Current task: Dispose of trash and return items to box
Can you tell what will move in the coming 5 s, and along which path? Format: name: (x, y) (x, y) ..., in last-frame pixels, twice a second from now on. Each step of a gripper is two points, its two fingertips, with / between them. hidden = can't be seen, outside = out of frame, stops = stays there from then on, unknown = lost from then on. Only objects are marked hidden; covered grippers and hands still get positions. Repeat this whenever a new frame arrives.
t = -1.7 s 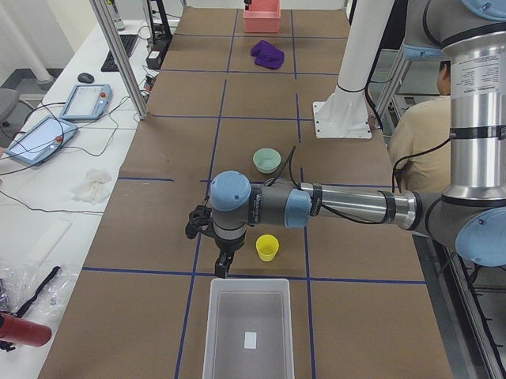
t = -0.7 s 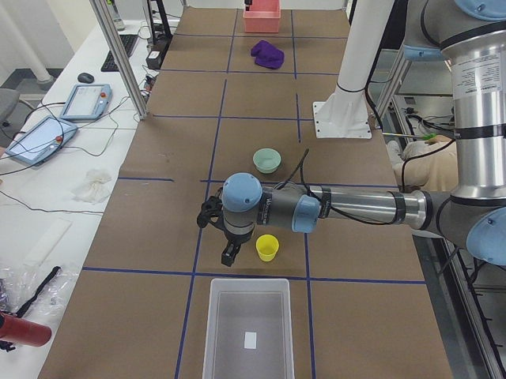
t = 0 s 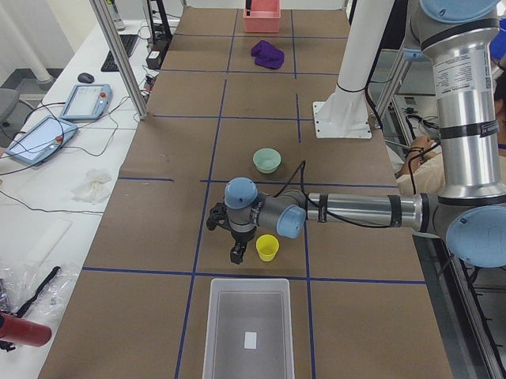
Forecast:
yellow cup: (267, 248) (267, 248) (267, 248) (267, 248) (265, 251) (259, 260) (256, 273) (257, 292) (258, 310) (255, 311) (252, 311)
left gripper: (235, 263)/(239, 256) (244, 265)/(247, 258) (252, 267)/(256, 260) (257, 266)/(261, 260) (256, 267)/(259, 263) (245, 278)/(248, 274) (238, 293)/(241, 289) (240, 316)/(243, 312) (241, 337)/(244, 333) (231, 320)/(235, 315) (221, 302)/(225, 296)
right gripper: (247, 16)/(248, 13) (248, 17)/(249, 14) (249, 18)/(250, 16) (249, 19)/(250, 16) (250, 19)/(251, 17) (251, 19)/(252, 17) (252, 21)/(253, 18) (253, 23)/(254, 21) (254, 26)/(255, 23) (255, 31)/(256, 28) (257, 36)/(257, 33)

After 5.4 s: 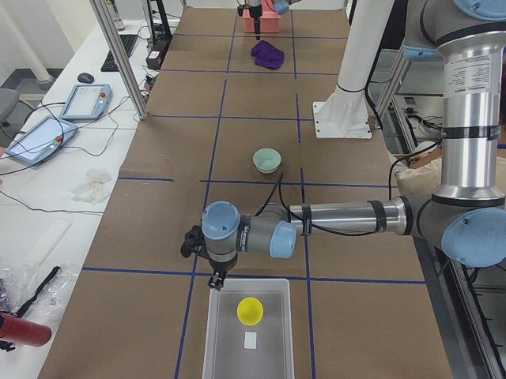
pale green bowl: (266, 160) (266, 160) (266, 160) (266, 160) (266, 160) (266, 160) (267, 160) (268, 160) (270, 159) (266, 164) (257, 175)
purple cloth: (267, 54) (264, 52) (260, 49) (259, 42) (262, 29) (265, 16) (267, 8) stops
left gripper: (213, 289)/(218, 282) (214, 250)/(218, 244) (215, 210)/(218, 205) (222, 186)/(224, 182) (239, 181)/(240, 177) (255, 176)/(256, 172) (267, 173)/(267, 168) (268, 173)/(268, 169) (268, 172)/(269, 169) (262, 178)/(263, 176) (249, 190)/(251, 188)
right gripper: (258, 40)/(258, 37) (257, 37)/(257, 34) (255, 33)/(256, 32) (255, 32)/(255, 30) outside outside outside outside outside (260, 6)/(261, 4) (254, 9)/(255, 7)

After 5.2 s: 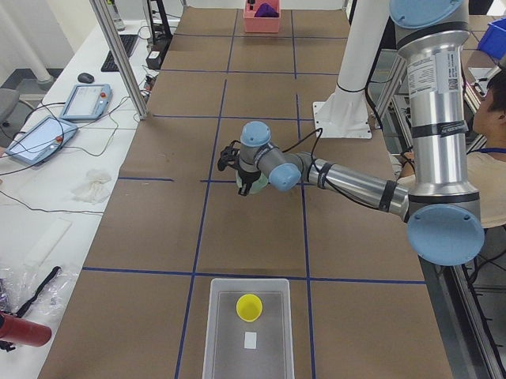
pale green bowl: (252, 180) (248, 270) (246, 319) (245, 338) (245, 358) (244, 369) stops
left gripper: (242, 196)/(244, 193) (232, 297)/(235, 294) (229, 346)/(232, 344) (229, 359)/(232, 358) (229, 372)/(232, 372) (228, 358)/(231, 357) (227, 313)/(231, 310) (227, 267)/(230, 262) (231, 246)/(235, 239) (246, 270)/(248, 263) (235, 269)/(238, 262)

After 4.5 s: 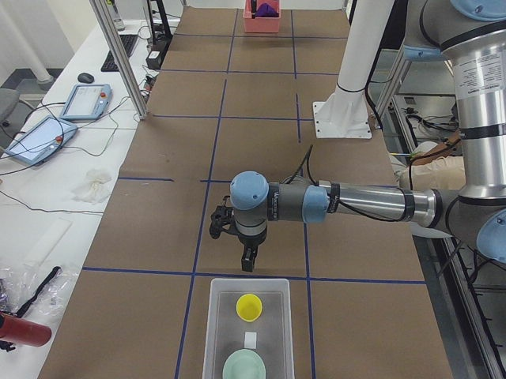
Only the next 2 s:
left gripper: (247, 272)/(249, 265) (234, 269)/(237, 261) (221, 265)/(224, 258) (213, 263)/(217, 256) (213, 261)/(217, 254)
right gripper: (253, 18)/(254, 16) (257, 13)/(258, 11) (262, 7)/(262, 5) stops

